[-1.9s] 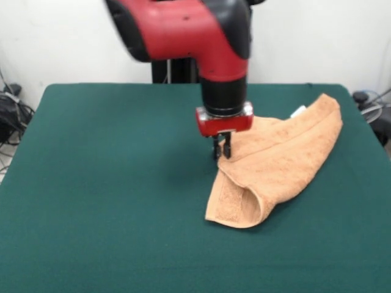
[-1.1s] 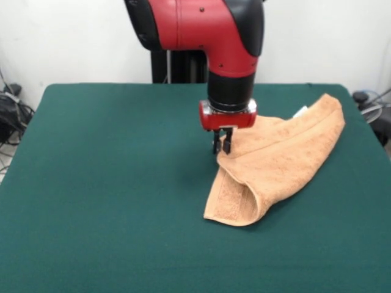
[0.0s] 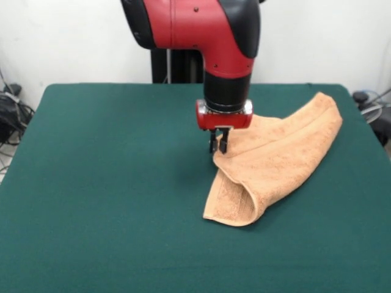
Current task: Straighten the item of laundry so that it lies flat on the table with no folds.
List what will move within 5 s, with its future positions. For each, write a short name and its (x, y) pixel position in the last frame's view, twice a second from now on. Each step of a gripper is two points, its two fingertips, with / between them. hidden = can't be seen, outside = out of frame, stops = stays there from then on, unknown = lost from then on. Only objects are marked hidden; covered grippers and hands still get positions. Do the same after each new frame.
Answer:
orange towel: (271, 157) (277, 159) (281, 161) (281, 162) (280, 163) (281, 165) (283, 169) (286, 174) (289, 177) (295, 178) (301, 179)
gripper: (221, 153)/(221, 153) (234, 155)/(234, 155) (249, 158)/(249, 158) (260, 161)/(260, 161) (266, 163)/(266, 163) (288, 155)/(288, 155) (309, 165)/(309, 165) (327, 191)/(327, 191) (343, 206)/(343, 206) (366, 211)/(366, 211) (386, 212)/(386, 212)

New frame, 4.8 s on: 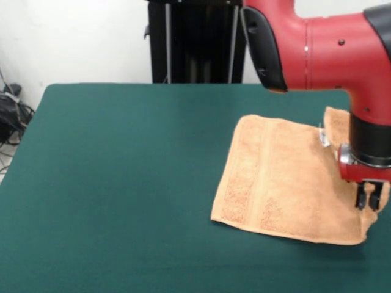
orange towel: (298, 178) (305, 180) (306, 181) (307, 182) (307, 183) (307, 183) (307, 183) (310, 185) (313, 186) stops
gripper: (374, 211)/(374, 211) (388, 213)/(388, 213) (386, 215)/(386, 215) (376, 218)/(376, 218) (376, 221)/(353, 217) (375, 221)/(347, 216) (376, 221)/(348, 216) (390, 211)/(360, 206) outside/(380, 175) outside/(358, 177) (317, 204)/(285, 196)

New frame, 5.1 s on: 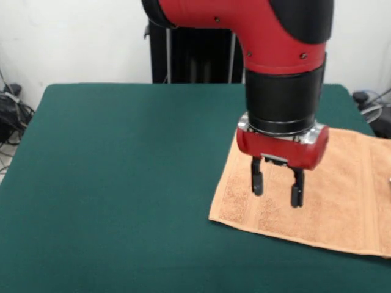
gripper: (294, 206)/(265, 197) (285, 198)/(257, 190) (276, 192)/(249, 184) (271, 175)/(244, 168) (274, 164)/(245, 157) (274, 165)/(245, 158) (274, 165)/(245, 158) (274, 165)/(245, 158) (274, 165)/(246, 158) (278, 165)/(249, 158) (274, 164)/(246, 157)

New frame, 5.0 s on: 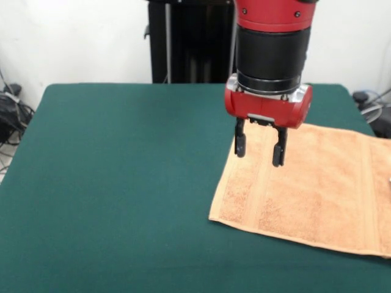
gripper: (275, 164)/(247, 158) (271, 163)/(243, 157) (268, 163)/(240, 156) (268, 161)/(241, 155) (275, 161)/(247, 155) (272, 163)/(246, 157) (270, 161)/(244, 155) (265, 159)/(240, 152) (264, 158)/(238, 151) (263, 157)/(238, 151) (273, 153)/(248, 147)

